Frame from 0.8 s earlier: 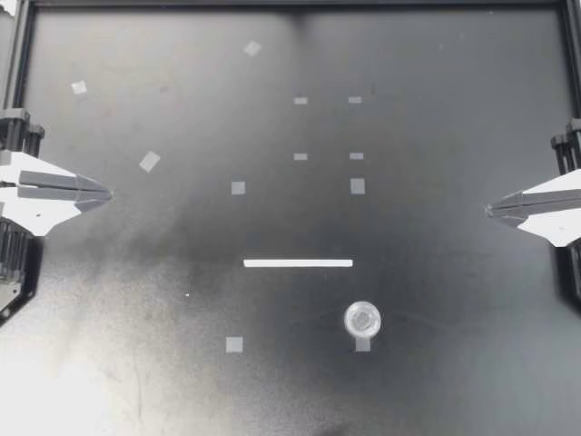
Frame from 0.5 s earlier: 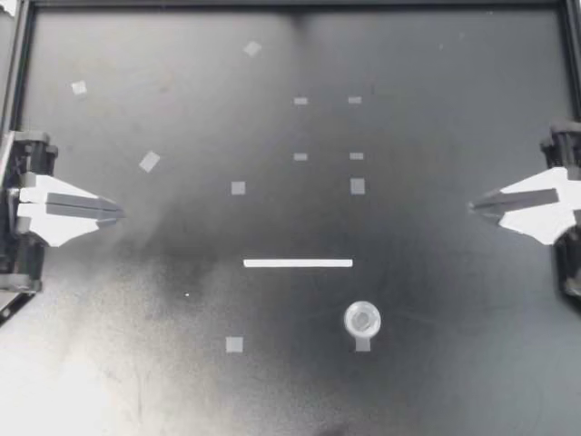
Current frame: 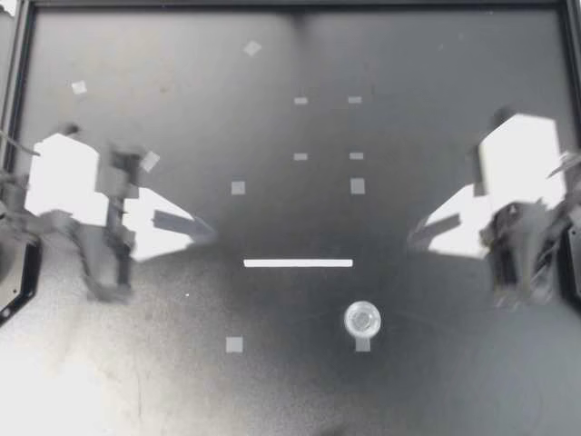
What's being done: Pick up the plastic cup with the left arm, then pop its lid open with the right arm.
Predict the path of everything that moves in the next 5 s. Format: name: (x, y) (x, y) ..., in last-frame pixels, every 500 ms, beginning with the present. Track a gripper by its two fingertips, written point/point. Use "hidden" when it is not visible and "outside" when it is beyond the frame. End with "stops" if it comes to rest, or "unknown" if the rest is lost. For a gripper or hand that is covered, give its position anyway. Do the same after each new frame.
clear plastic cup: (361, 321) (361, 321) (361, 321) (361, 321) (361, 321) (364, 319) (361, 316) (358, 315) (349, 302) (323, 253) (326, 241)
clear round plastic lid: (362, 319) (362, 319) (362, 319) (362, 319) (362, 319) (365, 317) (367, 315) (369, 314) (358, 302) (328, 252) (330, 240)
robot's left gripper: (199, 231)/(199, 231) (266, 284)/(266, 284) (302, 281)/(298, 311) (310, 276)/(304, 328) (333, 283)/(327, 335) (352, 286)/(347, 338) (356, 288)/(350, 340) (354, 295)/(350, 333) (347, 299)/(344, 319) (310, 237)/(310, 262) (321, 235)/(321, 259)
robot's right gripper: (422, 231)/(422, 231) (405, 297)/(405, 297) (406, 308)/(406, 308) (385, 313)/(385, 313) (382, 313)/(382, 313) (383, 312)/(383, 312) (393, 317)/(393, 317) (393, 317)/(393, 317) (398, 311)/(398, 311) (441, 253)/(426, 232) (386, 251)/(368, 240)

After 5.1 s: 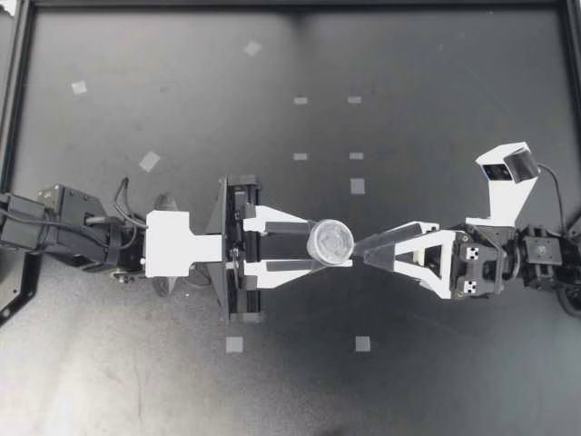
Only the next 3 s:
clear plastic cup: (329, 243) (322, 253) stops
clear round plastic lid: (333, 242) (325, 250) (313, 325) stops
robot's left gripper: (321, 235)/(321, 259) (324, 242)/(324, 266) (322, 247)/(322, 271) stops
robot's right gripper: (381, 253)/(364, 242) (399, 217)/(360, 201) (435, 253)/(397, 203) (427, 271)/(415, 195) stops

